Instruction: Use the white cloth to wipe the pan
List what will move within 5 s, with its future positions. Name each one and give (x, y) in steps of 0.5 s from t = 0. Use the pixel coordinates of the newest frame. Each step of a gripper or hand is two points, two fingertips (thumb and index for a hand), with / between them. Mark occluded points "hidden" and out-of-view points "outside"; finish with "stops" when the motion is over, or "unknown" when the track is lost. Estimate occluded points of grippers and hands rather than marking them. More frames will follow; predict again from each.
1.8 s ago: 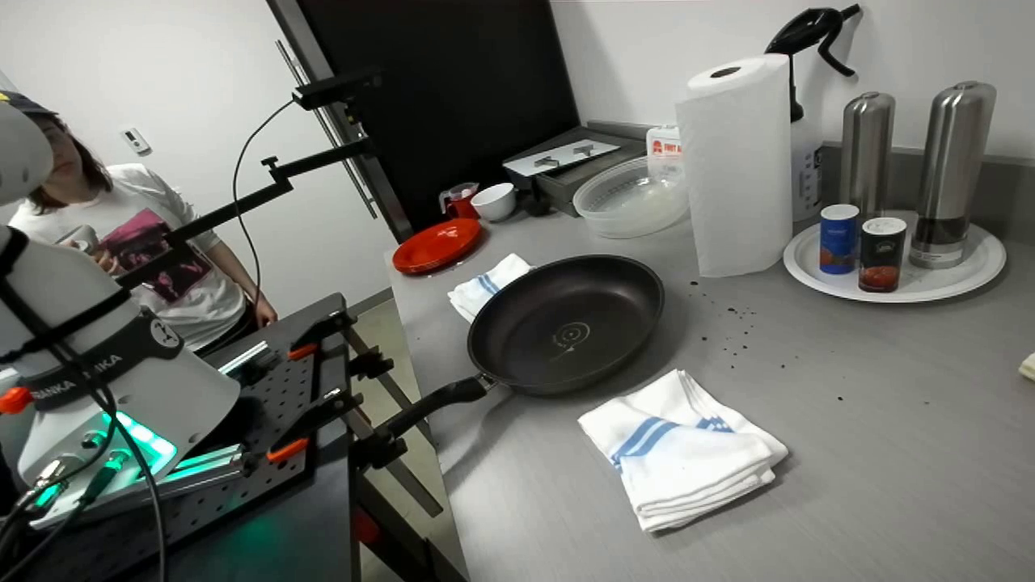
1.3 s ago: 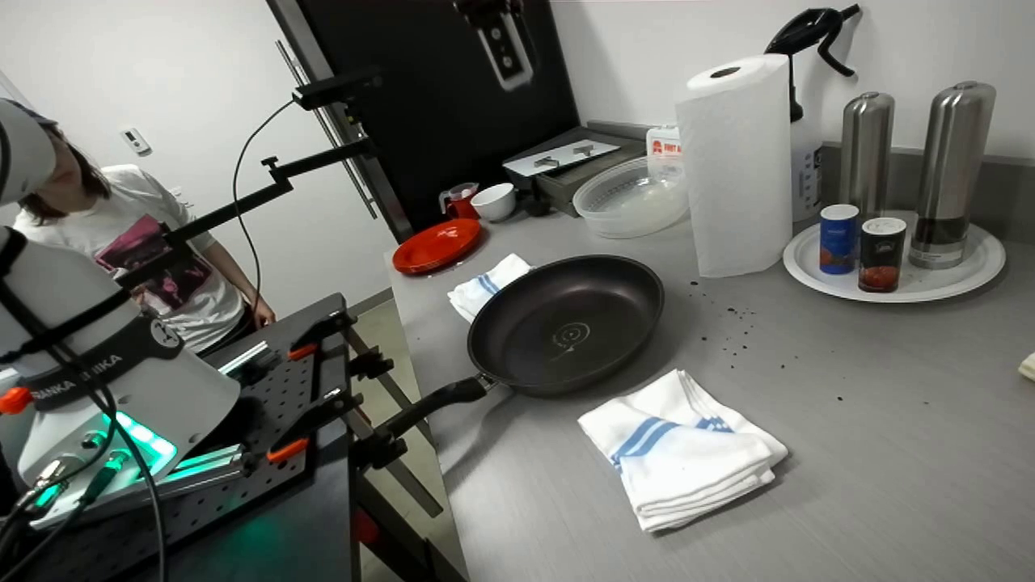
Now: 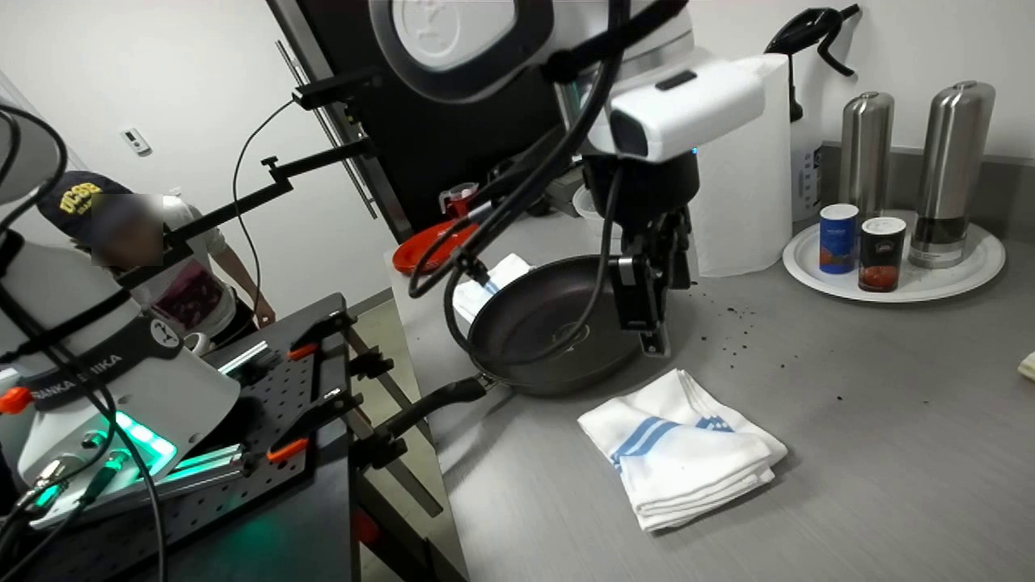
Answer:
white cloth with blue stripes: (682, 448) (682, 448) (682, 448) (682, 448) (682, 448) (685, 445) (689, 441) (722, 399) (731, 322) (631, 284) (587, 307)
human hand on the left: outside outside outside outside outside outside outside (177, 317)/(200, 323) (167, 293)/(197, 289) (198, 293)/(217, 287) (225, 301)/(243, 296)
gripper: (662, 354)/(680, 292) (650, 415)/(670, 355) (648, 434)/(667, 376) (636, 455)/(658, 398) (635, 457)/(651, 415) (647, 440)/(650, 431) (652, 436)/(654, 429) (695, 387)/(697, 380) (687, 313)/(688, 307) (601, 281)/(601, 277) (563, 306)/(564, 301)

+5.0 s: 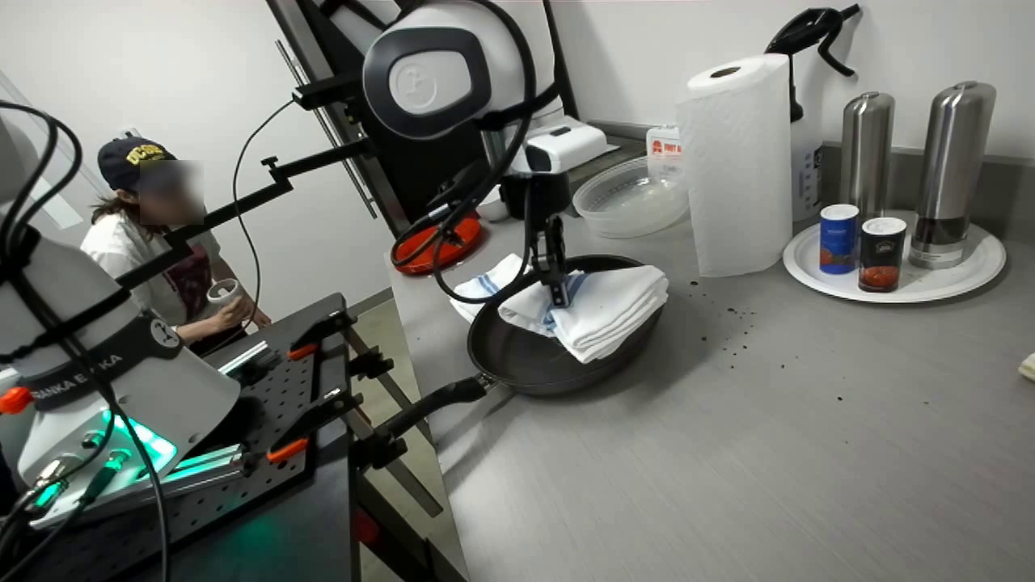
white cloth with blue stripes: (587, 307) (594, 319) (600, 330) (606, 341) (603, 342) (600, 344) (592, 343) (568, 332) (545, 316) (531, 302) (532, 295)
human hand on the left: (225, 301)/(243, 296) (233, 305)/(251, 300) (240, 308)/(259, 304) (248, 312)/(267, 307) (252, 312)/(272, 306) (255, 312)/(276, 306) (262, 302)/(282, 295) (262, 292)/(284, 285) (256, 289)/(277, 286) (246, 289)/(266, 291) (222, 294)/(243, 297)
gripper: (563, 306)/(564, 301) (561, 334)/(560, 330) (576, 342)/(576, 339) (588, 352)/(587, 350) (593, 362)/(592, 360) (592, 367)/(591, 365) (580, 364)/(579, 362) (557, 340)/(556, 337) (519, 315)/(520, 311) (511, 303)/(512, 299) (503, 271)/(503, 266)

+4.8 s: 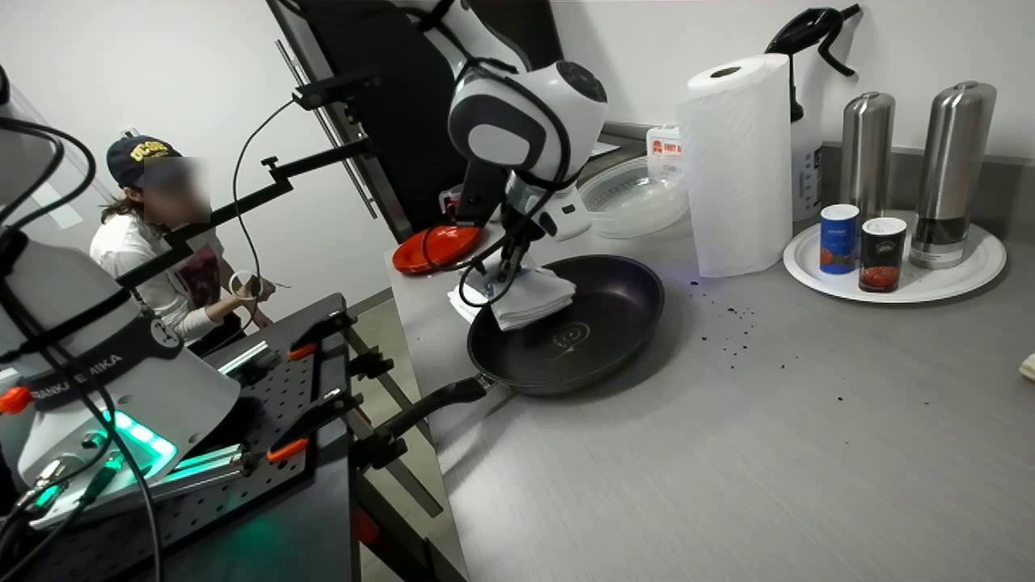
white cloth with blue stripes: (522, 294) (545, 297) (610, 284) (727, 321) (793, 386) (782, 434) (751, 452) (737, 451) stops
human hand on the left: (241, 289)/(259, 294) (192, 300)/(220, 300) outside outside outside outside outside outside (181, 341)/(201, 339) (160, 300)/(182, 296) (134, 265)/(164, 260)
gripper: (502, 282)/(502, 278) (519, 282)/(520, 277) (573, 270)/(573, 265) (670, 295)/(669, 287) (747, 374)/(746, 364) (728, 420)/(729, 411) (700, 436)/(702, 428) (692, 436)/(696, 417) (688, 441)/(699, 389) (672, 380)/(682, 325) (572, 290)/(578, 251)

